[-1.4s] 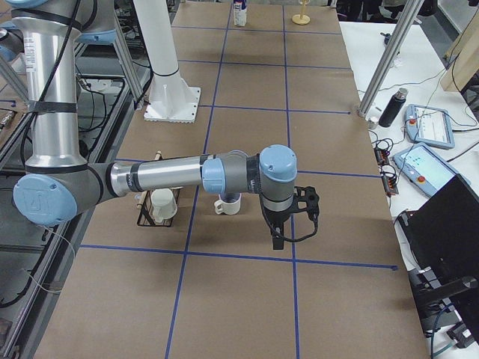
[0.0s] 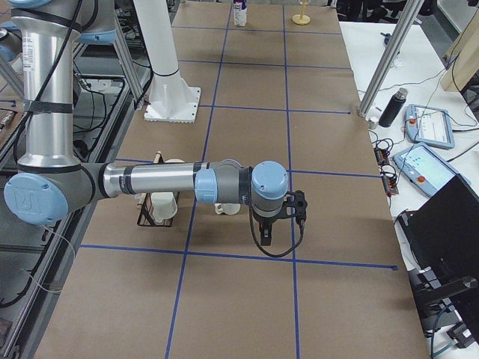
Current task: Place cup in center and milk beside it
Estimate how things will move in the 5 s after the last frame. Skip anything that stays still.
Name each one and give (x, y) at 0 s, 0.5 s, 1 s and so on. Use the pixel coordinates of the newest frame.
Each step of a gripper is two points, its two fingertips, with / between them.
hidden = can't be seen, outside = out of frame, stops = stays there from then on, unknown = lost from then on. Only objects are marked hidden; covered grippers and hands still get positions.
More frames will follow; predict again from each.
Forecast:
white mug: (228, 203) (228, 203) (228, 203) (228, 203) (228, 203) (243, 170) (258, 134) (270, 110) (279, 96) stops
robot's right gripper: (264, 211)/(265, 238) (255, 201)/(256, 226) (239, 192)/(241, 214) (232, 193)/(235, 212) (231, 200)/(232, 208) (237, 193)/(237, 194) (256, 140)/(256, 141) (273, 100)/(273, 101) (278, 93)/(277, 94) (288, 84)/(284, 94) (290, 83)/(284, 96)

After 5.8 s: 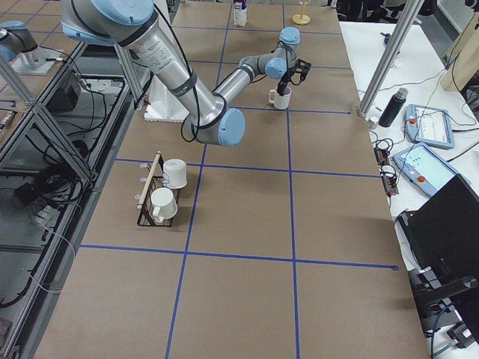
blue and white milk carton: (239, 13) (250, 11) (260, 9) (280, 16) (291, 32) (290, 53) (289, 74) (289, 82) stops
robot's left gripper: outside/(239, 2) outside/(240, 3) outside outside (294, 31)/(295, 34) (295, 62)/(296, 65) (290, 68)/(291, 72) (289, 69)/(290, 74) (289, 64)/(291, 72) (281, 36)/(282, 43) (276, 2)/(273, 11)
robot's right gripper: (288, 82)/(282, 95) (287, 82)/(281, 95) (284, 84)/(278, 98) (289, 105)/(283, 121) (294, 139)/(292, 157) (282, 159)/(281, 180) (280, 161)/(279, 181) (280, 160)/(279, 180) (280, 162)/(279, 182) (282, 161)/(281, 182) (286, 166)/(286, 187)

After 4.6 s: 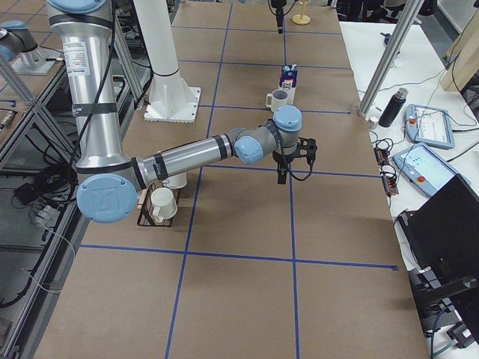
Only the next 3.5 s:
robot's left gripper: (279, 27)/(279, 34) outside/(272, 6) outside outside outside/(275, 1) stops
robot's right gripper: (283, 162)/(282, 182) (287, 170)/(287, 191) (290, 180)/(292, 203) (296, 184)/(298, 208) (296, 179)/(297, 204) (297, 175)/(298, 199) (297, 165)/(299, 189) (297, 163)/(299, 186)

